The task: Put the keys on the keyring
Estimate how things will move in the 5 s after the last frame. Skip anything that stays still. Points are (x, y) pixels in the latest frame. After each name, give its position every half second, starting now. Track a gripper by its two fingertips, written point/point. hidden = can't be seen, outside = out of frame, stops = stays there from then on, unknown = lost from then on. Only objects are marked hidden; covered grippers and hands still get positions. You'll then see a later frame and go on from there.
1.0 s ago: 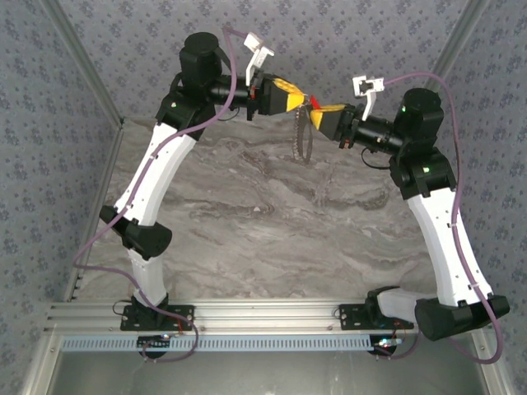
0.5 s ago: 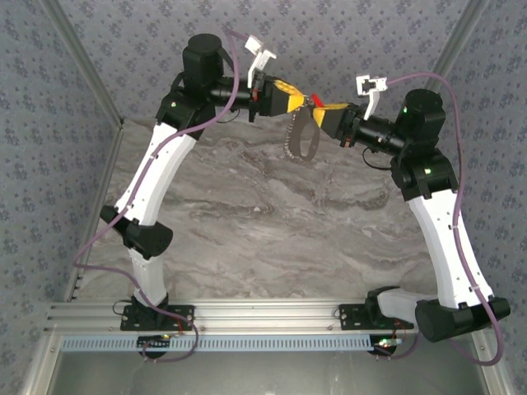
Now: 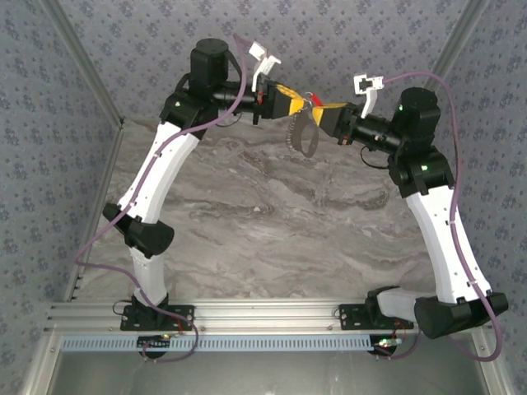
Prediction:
metal key organizer with rings: (303, 132) (311, 131) (298, 149) (287, 149) (274, 160) (262, 190) (255, 194) (248, 198) stops
key with red tag: (315, 100) (315, 103) (308, 121) (291, 130) (273, 145) (253, 177) (242, 197) (231, 217) (226, 225) stops
robot's left gripper: (302, 104)/(302, 104) (301, 105)/(302, 109) (288, 103)/(292, 108) (255, 90)/(264, 94) (247, 94)/(256, 97) (245, 95)/(254, 98) (243, 99)/(252, 102) (229, 102)/(249, 106) (166, 138)/(197, 138) (142, 195)/(170, 190) (149, 192)/(176, 188)
robot's right gripper: (315, 111)/(318, 110) (314, 113)/(317, 112) (309, 130)/(312, 129) (293, 139)/(296, 139) (274, 150)/(277, 150) (252, 186)/(255, 186) (231, 218)/(237, 218) (258, 176)/(274, 179) (336, 158)/(359, 167) (364, 184)/(391, 193) (356, 191)/(384, 196)

